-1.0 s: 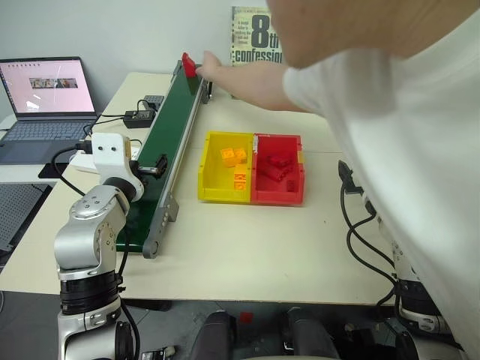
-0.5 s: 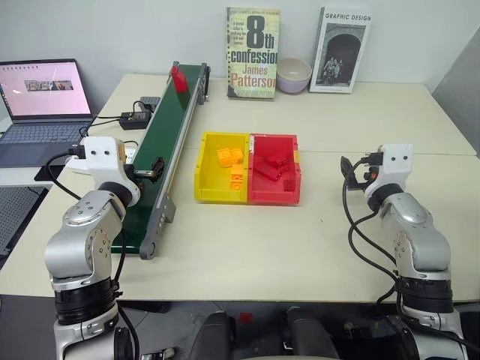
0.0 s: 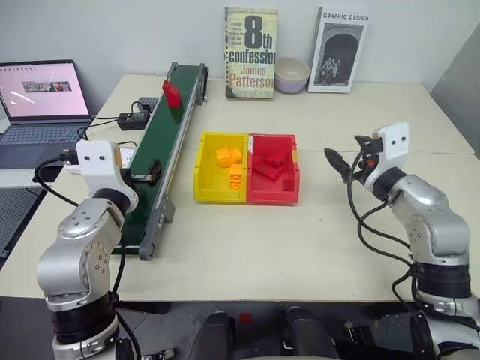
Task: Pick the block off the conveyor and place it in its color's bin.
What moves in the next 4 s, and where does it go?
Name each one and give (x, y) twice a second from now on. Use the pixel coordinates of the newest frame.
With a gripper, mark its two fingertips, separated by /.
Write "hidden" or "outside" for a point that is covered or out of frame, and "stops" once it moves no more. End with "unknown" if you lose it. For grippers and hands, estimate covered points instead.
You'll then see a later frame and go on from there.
red block: (171, 94) (168, 109) (158, 128) (146, 149) (140, 162) (192, 110) (258, 133) (272, 164) (268, 170)
left gripper: (157, 160)/(118, 158) (163, 162)/(123, 158) (166, 160)/(127, 155) (165, 154)/(129, 150) (159, 160)/(131, 157) (213, 116)/(190, 107) (274, 146)/(262, 130) (288, 165)/(278, 147) (253, 158)/(239, 135)
right gripper: (325, 148)/(355, 137) (287, 160)/(301, 134) (274, 174)/(284, 143) (273, 175)/(285, 145) (276, 171)/(291, 142) (289, 165)/(307, 137) (301, 190)/(325, 165) (301, 189)/(328, 165) (301, 186)/(324, 160)

